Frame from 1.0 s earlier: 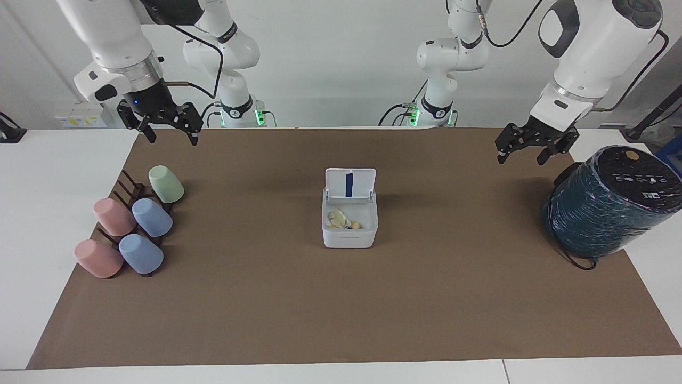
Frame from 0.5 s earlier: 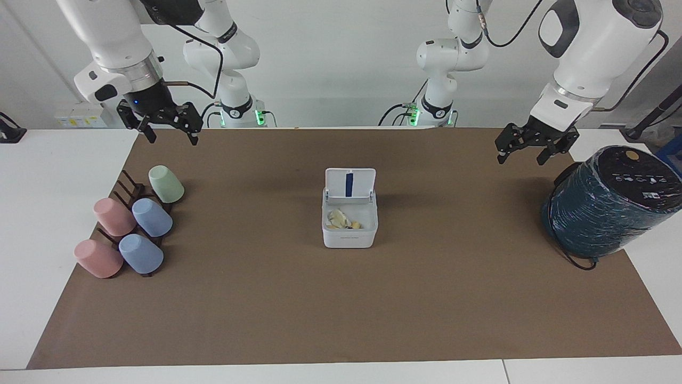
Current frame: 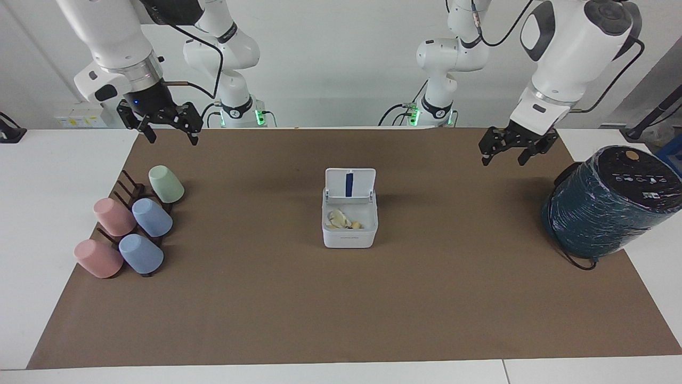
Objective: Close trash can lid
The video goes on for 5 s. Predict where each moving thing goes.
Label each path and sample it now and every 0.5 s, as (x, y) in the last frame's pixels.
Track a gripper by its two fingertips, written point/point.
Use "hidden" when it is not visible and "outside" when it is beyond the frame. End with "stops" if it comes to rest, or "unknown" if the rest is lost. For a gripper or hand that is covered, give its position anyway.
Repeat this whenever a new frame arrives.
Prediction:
white trash can lid: (350, 183) (350, 183) (350, 183) (350, 185) (350, 193) (350, 199) (350, 205) stops
robot's left gripper: (488, 162)/(523, 161) (423, 155)/(433, 155) (378, 150)/(381, 150) (360, 178)/(361, 178) (356, 195)/(357, 195) (356, 203)/(357, 203) (357, 217)/(358, 217) (356, 219)/(357, 219) (356, 220)/(357, 220) (378, 215)/(380, 214) (455, 187)/(457, 186)

